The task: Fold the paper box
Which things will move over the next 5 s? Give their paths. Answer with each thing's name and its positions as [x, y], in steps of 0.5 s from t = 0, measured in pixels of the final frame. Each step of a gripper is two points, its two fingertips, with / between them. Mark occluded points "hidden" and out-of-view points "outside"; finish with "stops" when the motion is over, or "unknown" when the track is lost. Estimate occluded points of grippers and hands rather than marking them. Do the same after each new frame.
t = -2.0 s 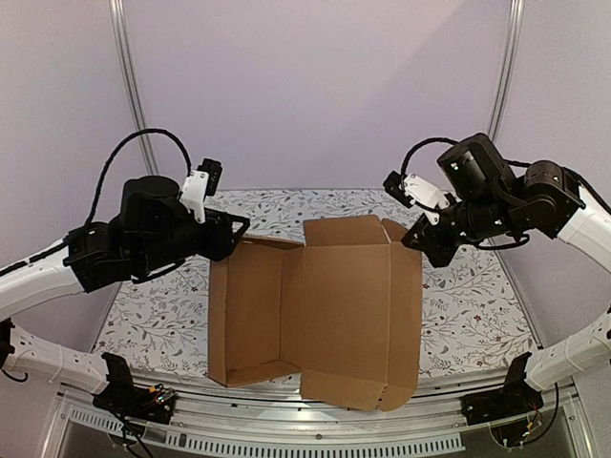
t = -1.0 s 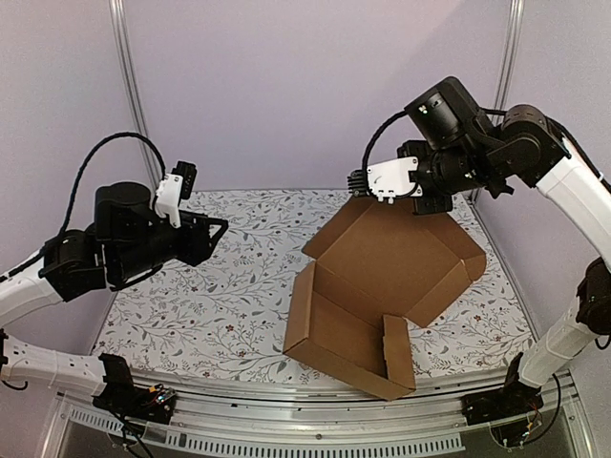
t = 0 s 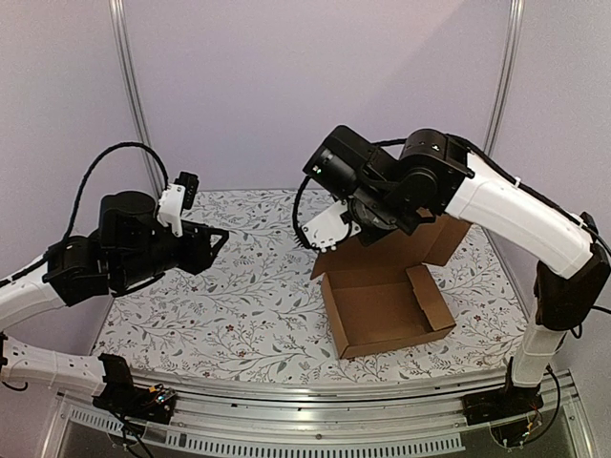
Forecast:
brown cardboard box: [387, 277] [370, 273] [370, 273] [370, 273] [370, 273] [370, 273] [370, 273] [370, 274] [353, 265] [332, 272] [321, 272]
robot's left gripper: [208, 229]/[227, 234] [213, 238]/[232, 243] [223, 252]/[241, 257] [221, 250]/[240, 256] [220, 249]/[240, 255] [220, 249]/[240, 255] [220, 250]/[240, 256] [220, 249]/[240, 255] [218, 251]/[239, 258] [218, 259]/[237, 264] [228, 294]/[247, 296]
robot's right gripper: [353, 208]/[353, 208] [335, 215]/[330, 205] [344, 210]/[335, 184] [412, 205]/[426, 167] [434, 276]/[459, 261] [429, 290]/[450, 287] [424, 288]/[443, 286] [420, 297]/[431, 297] [412, 305]/[412, 305] [392, 314]/[392, 314] [379, 317]/[380, 317]

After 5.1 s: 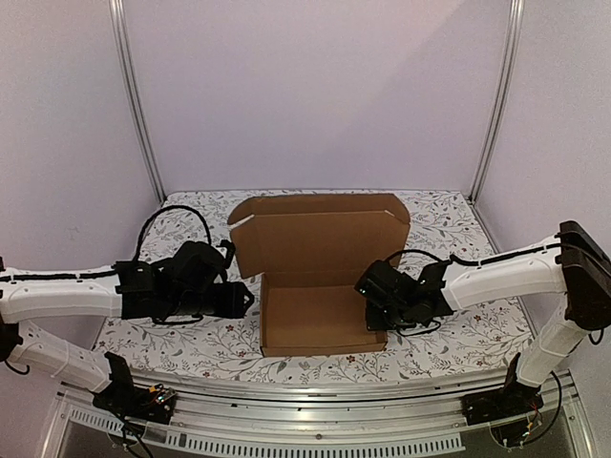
brown cardboard box: [320, 272] [322, 264] [327, 265] [332, 266] [334, 266] [332, 265] [334, 263] [337, 263] [337, 264] [334, 264] [327, 268]
robot's left gripper: [233, 297]/[253, 299] [255, 304]/[273, 306] [266, 307]/[270, 308] [269, 307]/[271, 307] [267, 309]/[269, 309] [266, 307]/[269, 308] [269, 303]/[275, 305] [272, 301]/[273, 301] [275, 300]/[276, 300] [274, 297]/[275, 298] [262, 303]/[276, 312]

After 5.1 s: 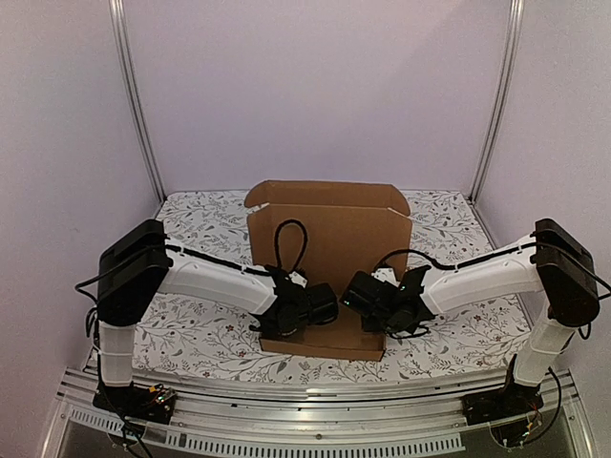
brown cardboard box: [327, 268] [322, 274] [320, 274] stops
robot's left gripper: [261, 302]/[276, 313] [259, 288]/[283, 301] [246, 296]/[273, 307] [238, 298]/[265, 308] [228, 291]/[256, 300] [223, 290]/[251, 300] [205, 280]/[233, 290] [204, 260]/[228, 267] [222, 251]/[242, 255] [228, 250]/[246, 254] [233, 250]/[249, 253]
robot's right gripper: [380, 313]/[380, 313] [378, 315]/[379, 315] [377, 311]/[377, 311] [376, 312]/[376, 312] [373, 317]/[383, 313] [364, 312]/[390, 303] [369, 295]/[403, 284] [392, 264]/[422, 253] [391, 245]/[410, 240] [386, 237]/[395, 234] [391, 236]/[391, 236]

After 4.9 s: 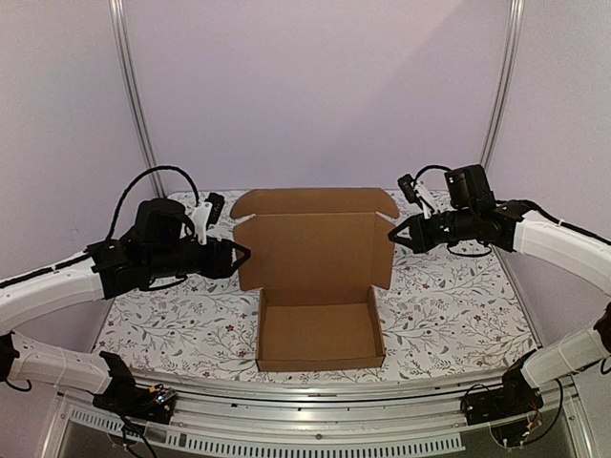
brown cardboard box: [316, 276] [315, 274] [314, 275] [312, 276] [306, 276] [301, 281] [301, 287] [304, 297] [307, 306] [309, 313] [310, 315]
robot's left gripper: [232, 250]/[249, 253] [230, 242]/[245, 245] [234, 234]/[251, 238] [243, 231]/[251, 233] [248, 230]/[248, 230] [242, 241]/[243, 241] [240, 253]/[240, 253] [243, 267]/[244, 267] [245, 293]/[245, 293] [246, 305]/[247, 305] [245, 308]/[245, 308]
robot's right gripper: [391, 236]/[391, 236] [394, 241]/[394, 241] [394, 243]/[394, 243] [392, 244]/[392, 244] [382, 248]/[382, 248] [368, 256]/[368, 256] [361, 260]/[361, 260] [362, 275]/[362, 275] [367, 295]/[367, 295] [364, 312]/[373, 311] [381, 311]/[399, 308]

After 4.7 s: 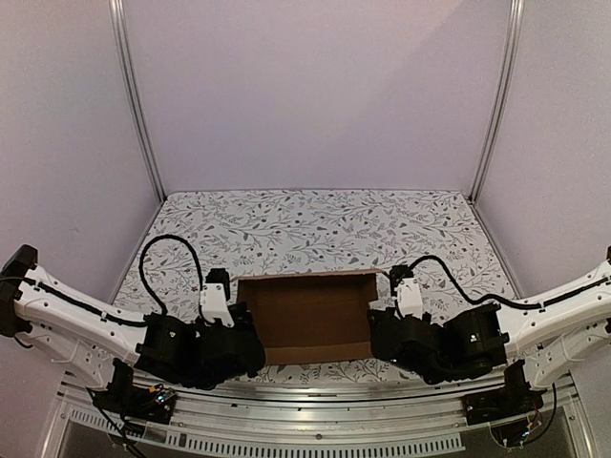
brown cardboard box: [309, 316] [311, 314] [314, 310] [321, 306] [331, 302] stops
robot's left gripper: [244, 307]/[245, 307] [246, 308]/[246, 308] [251, 310]/[252, 310] [255, 311]/[256, 311] [252, 333]/[274, 338] [260, 342]/[289, 355] [256, 314]/[283, 325] [249, 302]/[272, 303] [260, 302]/[280, 299] [262, 303]/[281, 298] [265, 303]/[284, 297]
robot's right gripper: [368, 313]/[384, 311] [388, 284]/[406, 281] [325, 229]/[346, 223] [300, 247]/[317, 241] [311, 284]/[324, 280] [319, 303]/[331, 299] [317, 307]/[333, 302] [330, 285]/[355, 276] [374, 276]/[403, 270] [378, 285]/[395, 287] [378, 280]/[384, 282]

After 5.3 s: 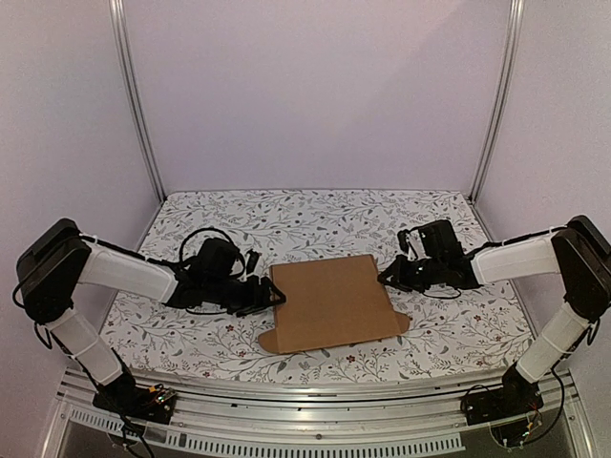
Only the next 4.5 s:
brown cardboard box: [332, 304] [333, 305] [335, 304] [335, 303] [334, 299] [324, 288] [311, 275] [302, 277] [296, 282] [291, 293]
robot's left gripper: [266, 305]/[284, 298] [263, 313]/[286, 300] [275, 311]/[293, 294] [285, 308]/[293, 292] [286, 304]/[291, 290] [276, 292]/[278, 277] [261, 280]/[261, 264] [250, 274]/[244, 256] [246, 278]/[238, 260] [239, 281]/[230, 265]
robot's right gripper: [381, 280]/[382, 280] [384, 281]/[384, 281] [387, 281]/[387, 281] [388, 281]/[388, 281] [389, 283]/[390, 284] [399, 267]/[409, 269] [406, 230]/[428, 216] [399, 293]/[405, 234] [410, 284]/[410, 229] [389, 300]/[380, 262]

